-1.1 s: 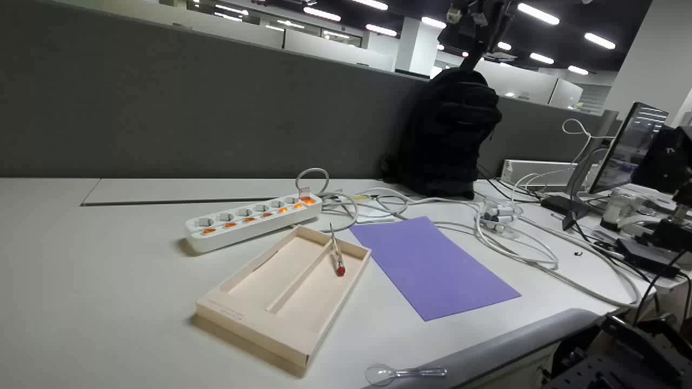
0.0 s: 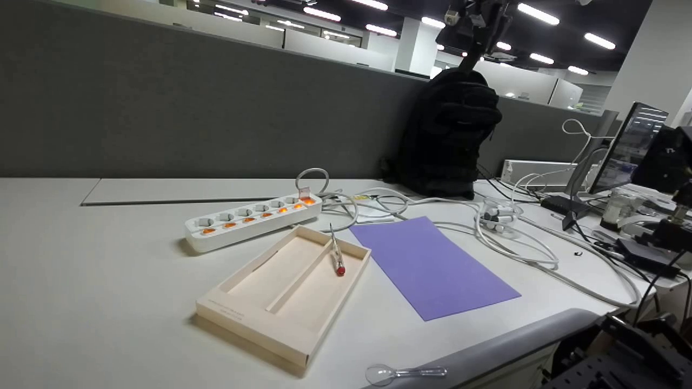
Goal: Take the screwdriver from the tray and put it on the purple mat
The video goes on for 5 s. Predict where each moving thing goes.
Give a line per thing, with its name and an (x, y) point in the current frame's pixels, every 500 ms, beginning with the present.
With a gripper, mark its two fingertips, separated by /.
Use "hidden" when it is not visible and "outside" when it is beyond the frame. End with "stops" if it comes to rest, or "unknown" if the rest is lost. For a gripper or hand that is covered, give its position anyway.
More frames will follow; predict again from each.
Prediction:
gripper: (462, 71)/(443, 46) (418, 109)/(394, 98) (387, 159)/(361, 158) (372, 193)/(344, 200) (374, 212)/(347, 227) (374, 228)/(346, 243) (374, 233)/(345, 249) (381, 233)/(355, 252) (366, 243)/(339, 263) (349, 245)/(319, 264) (343, 256)/(325, 266)

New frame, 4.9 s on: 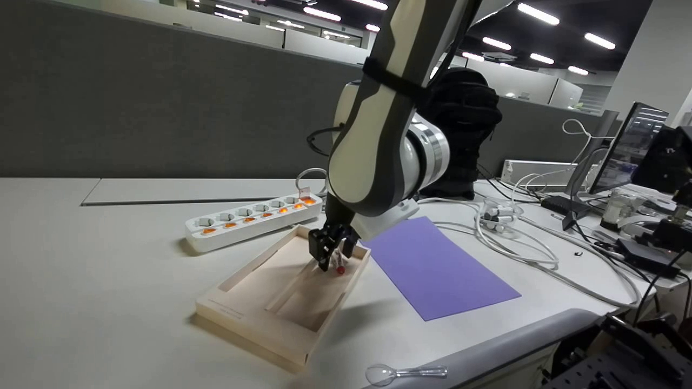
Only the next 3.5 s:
clear screwdriver with red cap: (337, 254) (335, 254) (360, 237) (387, 219) (391, 232) (392, 246) (393, 253) (393, 253)
gripper: (345, 254)/(323, 267) (337, 256)/(330, 259) (350, 229)/(344, 231) (390, 220)/(384, 221) (403, 248)/(397, 249) (400, 258)/(393, 258) (402, 258)/(381, 257) (407, 249)/(373, 250)

